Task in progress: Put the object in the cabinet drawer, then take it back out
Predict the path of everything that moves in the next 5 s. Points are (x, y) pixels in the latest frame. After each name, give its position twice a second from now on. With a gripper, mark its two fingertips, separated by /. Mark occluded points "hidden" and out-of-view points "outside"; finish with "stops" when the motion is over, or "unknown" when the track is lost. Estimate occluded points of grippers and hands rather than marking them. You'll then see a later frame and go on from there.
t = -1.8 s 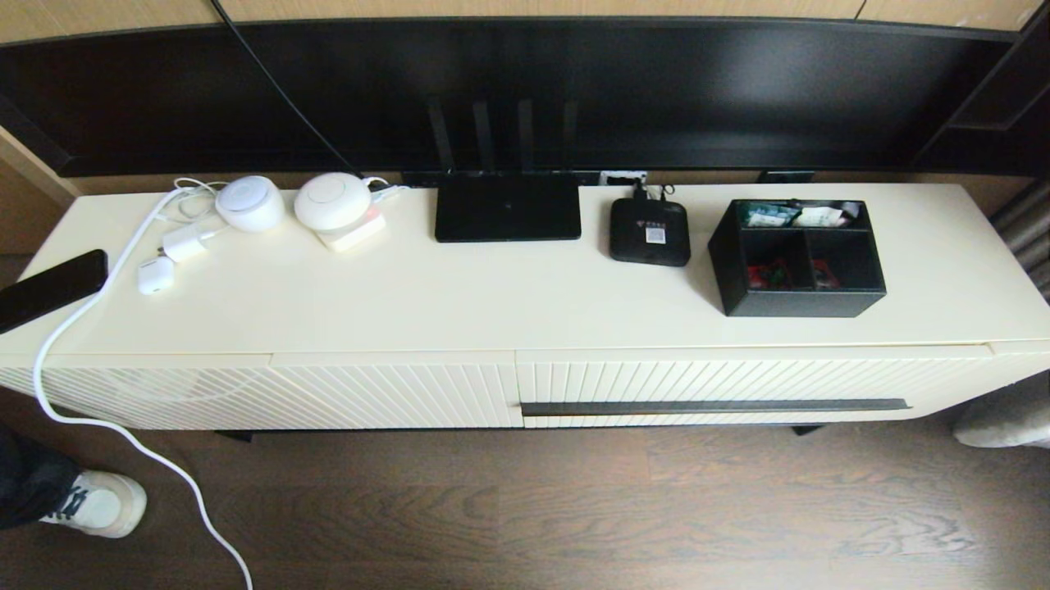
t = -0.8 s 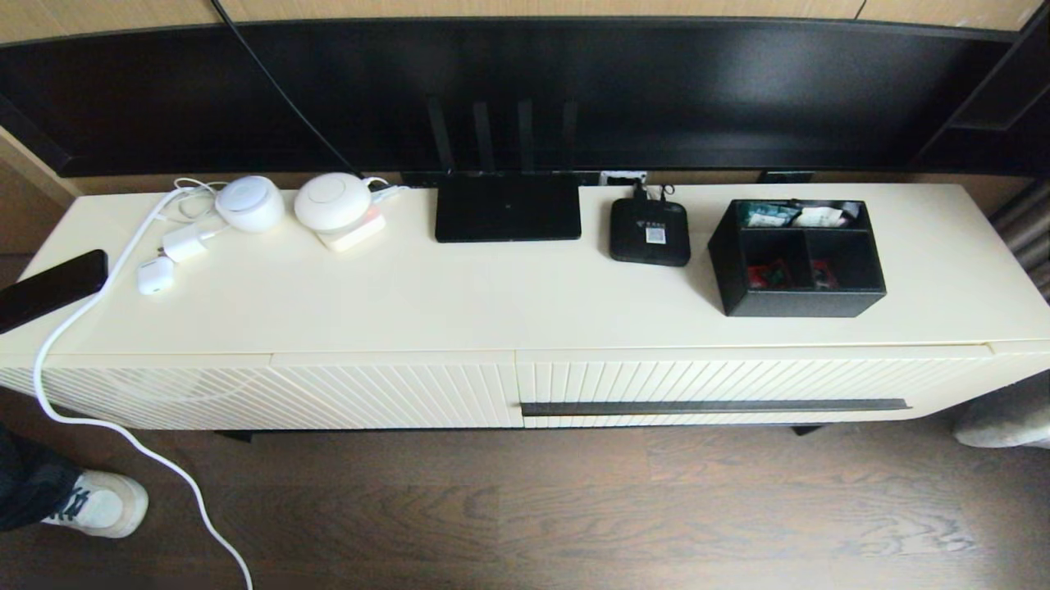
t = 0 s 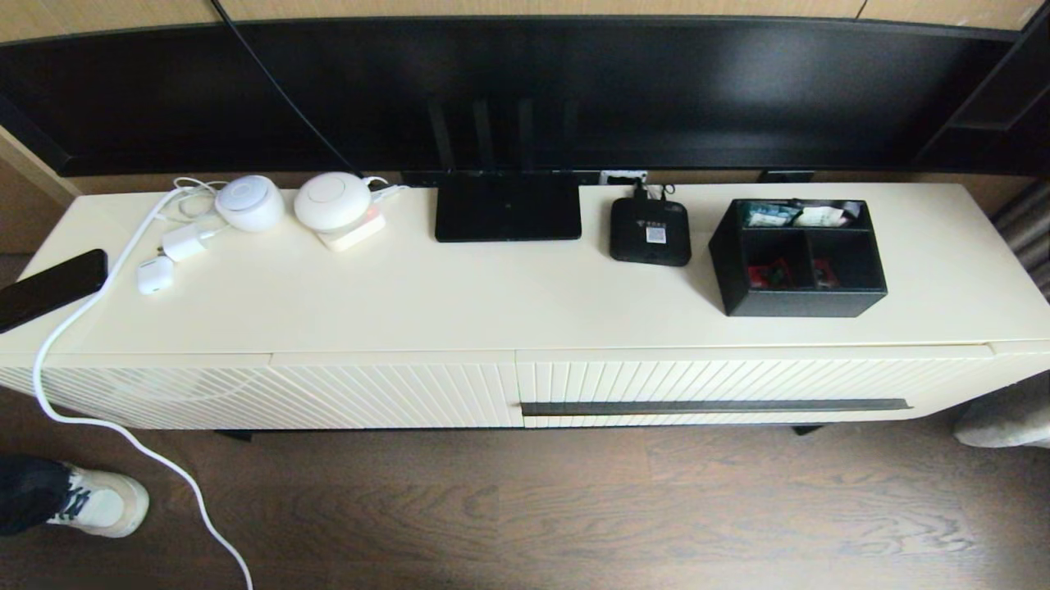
cream drawer with black handle: (725, 334) (725, 334) (725, 334) (725, 334) (725, 334) (725, 334) (725, 334) (725, 334) (731, 350) (739, 372) (745, 387)
right gripper: outside outside (733, 456)/(737, 464) (721, 456)/(726, 464) (705, 429)/(715, 442) (707, 412)/(714, 438) (701, 408)/(707, 427) (694, 404)/(700, 415) (684, 422)/(692, 430) (692, 447)/(700, 454) (728, 475)/(735, 482)

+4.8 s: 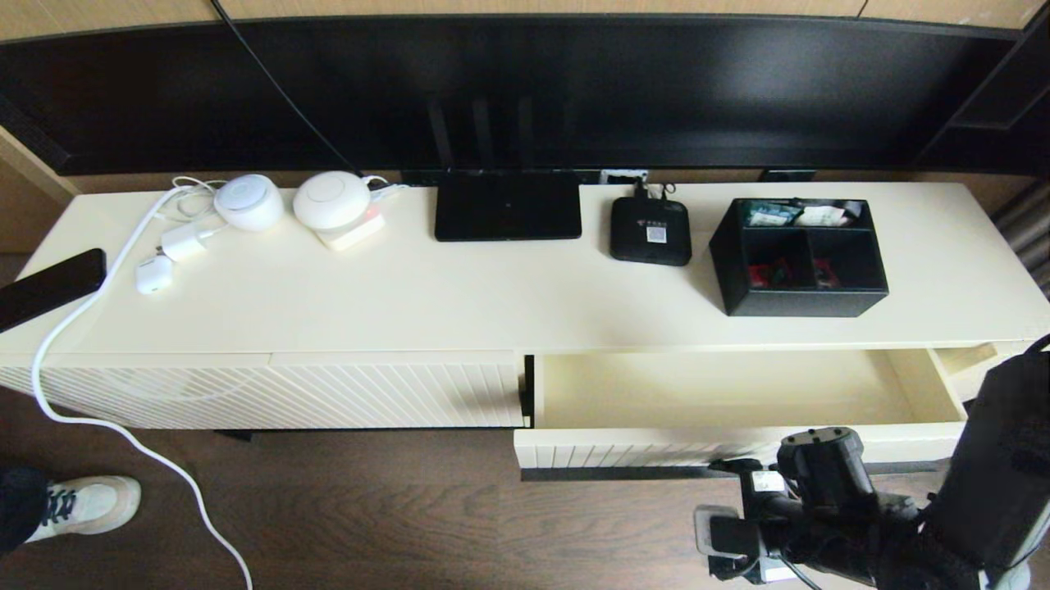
cream drawer with black handle: (745, 387) (745, 387) (745, 387) (745, 387) (745, 387) (745, 387) (745, 387) (745, 387) (746, 390) (750, 402) (759, 435)
right gripper: (709, 464)/(715, 470) (758, 493)/(765, 498) (801, 511)/(809, 517) (805, 463)/(811, 471) (802, 414)/(806, 424) (760, 371)/(765, 381) (744, 374)/(749, 384) (750, 384)/(754, 394) (758, 409)/(763, 419) (764, 434)/(769, 444) (783, 483)/(788, 492)

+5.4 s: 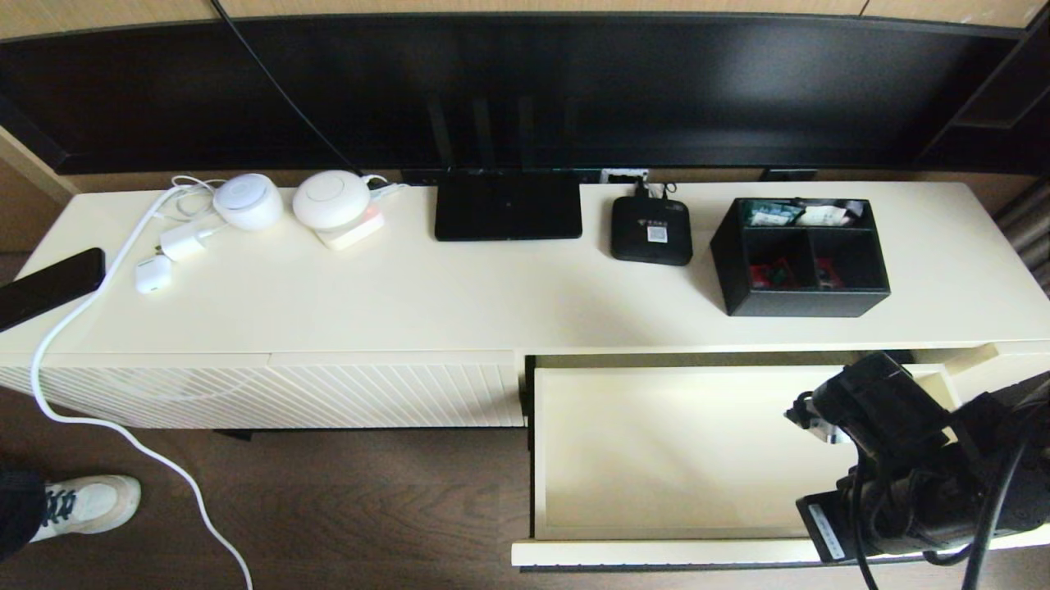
right gripper: (799, 521)/(804, 531) (813, 517)/(817, 527) (848, 455)/(850, 465) (852, 393)/(854, 406) (821, 334)/(825, 348) (790, 274)/(797, 290) (767, 252)/(778, 282) (763, 246)/(781, 279) (765, 252)/(789, 279) (769, 257)/(792, 278) (776, 264)/(790, 274)

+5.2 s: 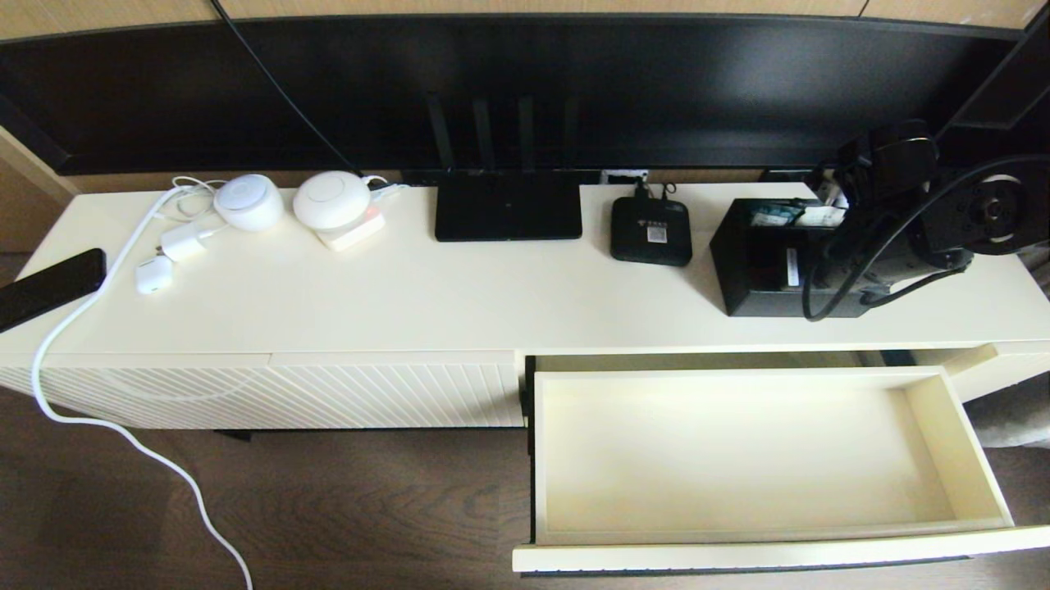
black compartment organizer box: (797, 257) (807, 254) (824, 312) (842, 377) (808, 431) (771, 434) (761, 441) (760, 453) (760, 465) stops
right gripper: (779, 267)/(789, 272) (787, 264)/(797, 269) (806, 325)/(816, 330) (825, 393)/(835, 399) (790, 449)/(799, 455) (755, 451)/(764, 458) (742, 454)/(754, 461) (737, 461)/(753, 470) (732, 469)/(751, 479) (750, 464)/(773, 480) (829, 483)/(840, 497)

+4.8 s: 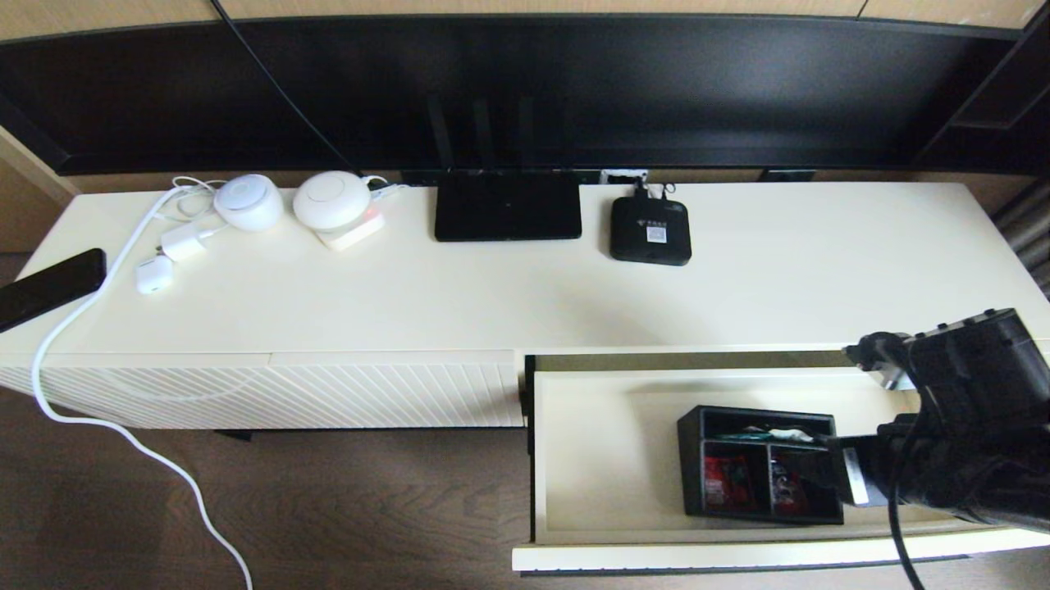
black compartment organizer box: (760, 465) (760, 465) (760, 465) (760, 465) (760, 465) (759, 463) (753, 438) (744, 403) (739, 385) (736, 371) (732, 357)
cream drawer with black handle: (768, 464) (768, 464) (768, 464) (768, 464) (768, 464) (767, 461) (761, 440) (752, 409) (746, 393) (742, 380) (737, 366)
right gripper: (779, 454)/(797, 470) (878, 513)/(883, 524) outside outside outside outside (762, 541)/(769, 551) (744, 499)/(751, 508) (730, 474)/(737, 484) (719, 458)/(725, 467) (709, 439)/(715, 449)

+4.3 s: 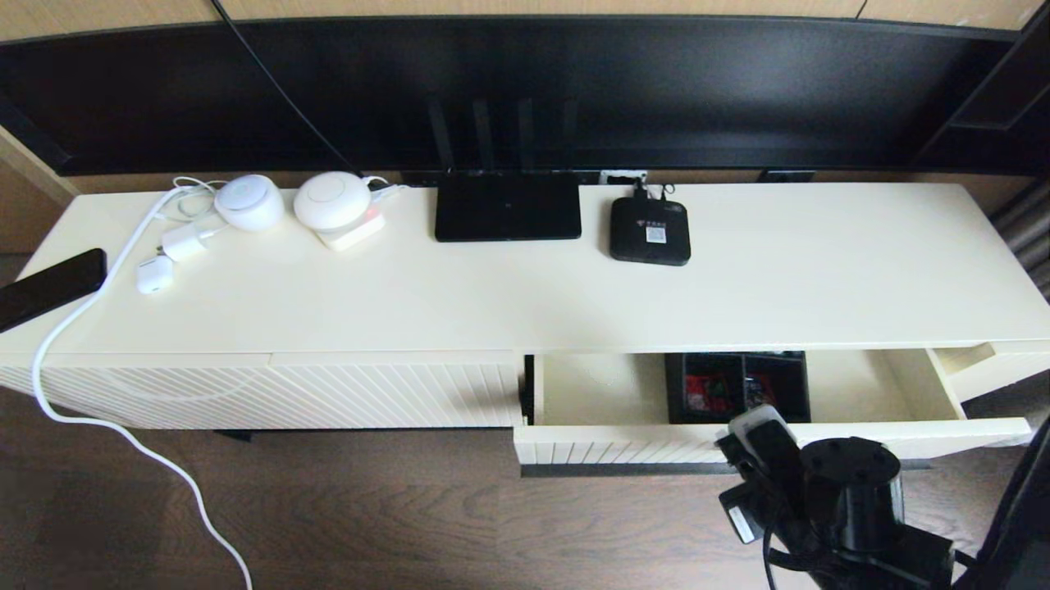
black compartment organizer box: (737, 375) (733, 361) (730, 347) (727, 336) hidden hidden hidden hidden hidden hidden hidden
cream drawer with black handle: (743, 385) (739, 371) (734, 357) (729, 343) (725, 334) stops
right gripper: (722, 464)/(728, 474) (712, 445)/(718, 455) (702, 426)/(709, 436) (692, 409)/(699, 418) (685, 398)/(691, 408) (712, 412)/(718, 422) (804, 427)/(811, 437) (952, 458)/(959, 471) outside outside outside

